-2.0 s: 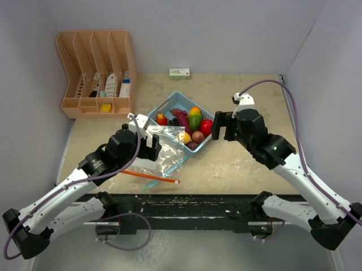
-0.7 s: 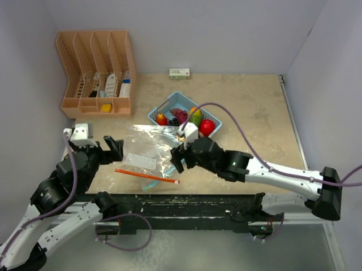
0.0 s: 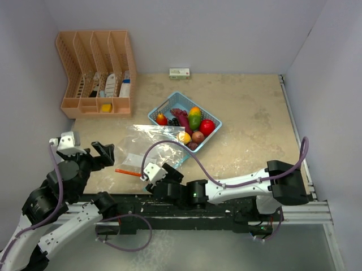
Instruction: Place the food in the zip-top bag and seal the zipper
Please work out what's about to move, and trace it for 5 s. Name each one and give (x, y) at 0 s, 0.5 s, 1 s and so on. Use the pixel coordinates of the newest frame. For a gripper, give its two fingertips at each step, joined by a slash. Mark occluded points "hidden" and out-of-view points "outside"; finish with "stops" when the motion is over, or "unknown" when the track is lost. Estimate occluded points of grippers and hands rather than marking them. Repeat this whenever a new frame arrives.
clear zip-top bag with orange zipper: (154, 151) (154, 151) (154, 151) (156, 147) (157, 143) (157, 136) (157, 132) (157, 132) (157, 131) (158, 131) (162, 131)
robot's left gripper: (90, 147)/(112, 144) (88, 149)/(110, 146) (88, 150)/(110, 147) (87, 151)/(109, 147) (94, 149)/(114, 148) (131, 144)/(149, 147) (150, 139)/(163, 140) (142, 137)/(153, 139) (147, 141)/(155, 142) (150, 140)/(156, 140) (152, 139)/(161, 139)
robot's right gripper: (158, 183)/(167, 170) (154, 182)/(162, 170) (156, 183)/(163, 173) (161, 177)/(163, 174) (168, 154)/(169, 154) (169, 146)/(169, 146) (164, 147)/(164, 147) stops

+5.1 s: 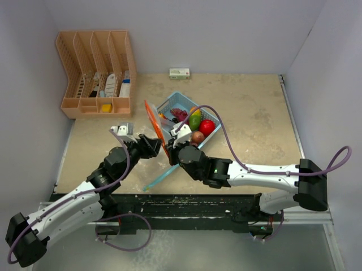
clear zip-top bag with orange zipper: (162, 131) (164, 133) (165, 136) (169, 136) (171, 135) (170, 135) (173, 135) (176, 135) (173, 136) (167, 139) (167, 139)
robot's left gripper: (152, 139)/(162, 139) (153, 134)/(164, 135) (153, 138)/(167, 141) (150, 138)/(164, 142) (150, 138)/(164, 140) (151, 137)/(165, 137) (151, 138)/(165, 138) (148, 140)/(162, 141) (157, 142)/(168, 148) (162, 144)/(169, 152) (154, 138)/(163, 147)
robot's right gripper: (165, 146)/(165, 146) (164, 146)/(164, 146) (167, 145)/(167, 145) (159, 152)/(169, 145) (158, 159)/(169, 151) (161, 165)/(172, 159) (164, 163)/(167, 162) (173, 154)/(173, 154) (171, 158)/(171, 158) (167, 162)/(167, 161) (168, 163)/(168, 163)

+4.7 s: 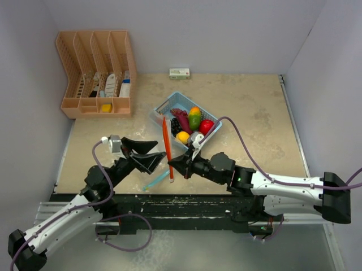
clear zip-top bag with orange zipper: (167, 139) (167, 139) (167, 140) (168, 140) (168, 141) (171, 143) (158, 149) (159, 149) (162, 149) (167, 148) (166, 145)
robot's left gripper: (157, 141)/(165, 152) (153, 134)/(162, 141) (155, 130)/(164, 136) (163, 130)/(169, 133) (171, 134)/(175, 137) (168, 137)/(168, 137) (164, 139)/(164, 139) (165, 137)/(165, 137) (166, 138)/(166, 138) (156, 142)/(156, 142) (149, 142)/(152, 142)
robot's right gripper: (168, 161)/(168, 161) (168, 164)/(168, 163) (168, 164)/(168, 164) (168, 164)/(169, 164) (168, 163)/(168, 163) (178, 156)/(178, 156) (174, 152)/(181, 147) (166, 152)/(175, 146) (167, 149)/(172, 146) (184, 142)/(184, 142) (190, 137)/(190, 137)

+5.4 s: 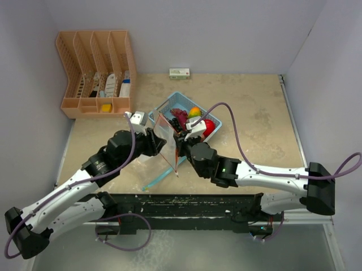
clear zip-top bag with orange zipper: (162, 143) (161, 142) (156, 141) (138, 135) (136, 132) (152, 137) (152, 136) (153, 136) (155, 134) (157, 134) (158, 134)
orange and green mango: (195, 118) (195, 118) (195, 118) (195, 118) (195, 118) (195, 118) (195, 119) (195, 119) (190, 120) (181, 123) (178, 124)
robot's left gripper: (159, 139)/(165, 140) (159, 141)/(159, 141) (139, 141)/(139, 141) (128, 124)/(128, 124) (129, 123)/(129, 123) (149, 125)/(149, 125) (150, 124)/(150, 124) (150, 126)/(150, 126) (151, 125)/(151, 125) (162, 127)/(162, 127) (163, 125)/(163, 125)
robot's right gripper: (175, 134)/(175, 134) (173, 132)/(173, 132) (183, 136)/(183, 136) (150, 144)/(168, 129) (180, 118)/(202, 109) (188, 106)/(206, 108) (186, 115)/(202, 117) (187, 117)/(198, 118) (189, 114)/(200, 114) (171, 126)/(179, 122) (168, 127)/(175, 125)

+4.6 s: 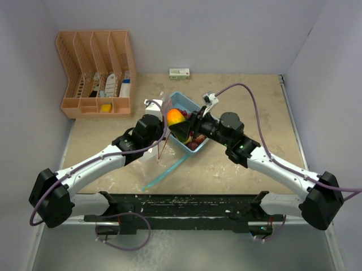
orange and green mango: (178, 124) (178, 124) (177, 124) (179, 126) (181, 128) (178, 124) (174, 124) (169, 124) (168, 121) (168, 126) (166, 134)
robot's right gripper: (170, 126)/(178, 122) (169, 127)/(177, 125) (168, 119)/(178, 118) (163, 120)/(175, 120) (174, 128)/(187, 126) (172, 125)/(183, 121) (158, 128)/(167, 125) (162, 123)/(172, 123) (161, 116)/(173, 116) (163, 125)/(182, 124) (170, 129)/(187, 127)

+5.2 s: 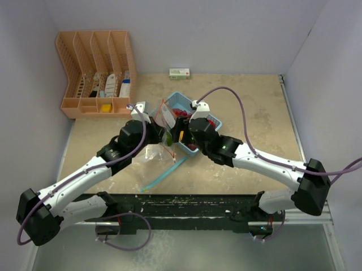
clear zip-top bag with orange zipper: (163, 133) (160, 124) (147, 123) (147, 141) stops
orange and green mango: (166, 135) (159, 133) (148, 130) (138, 149) stops
yellow lemon: (183, 137) (183, 137) (183, 137) (183, 137) (184, 138) (184, 138) (184, 139) (184, 132) (175, 128) (161, 133) (156, 134)
robot's left gripper: (165, 128)/(165, 128) (149, 125)/(149, 125) (121, 126)/(121, 126) (140, 136)/(140, 136) (140, 133)/(140, 133) (142, 133)/(142, 133) (141, 134)/(141, 134) (141, 135)/(141, 135) (143, 134)/(143, 134) stops
robot's right gripper: (172, 130)/(186, 129) (180, 122)/(180, 122) (161, 120)/(162, 120) (163, 135)/(176, 129) (182, 122)/(198, 120) (176, 132)/(192, 129) (177, 136)/(188, 135) (177, 125)/(188, 123) (170, 120)/(179, 116) (150, 133)/(158, 129) (147, 124)/(157, 123)

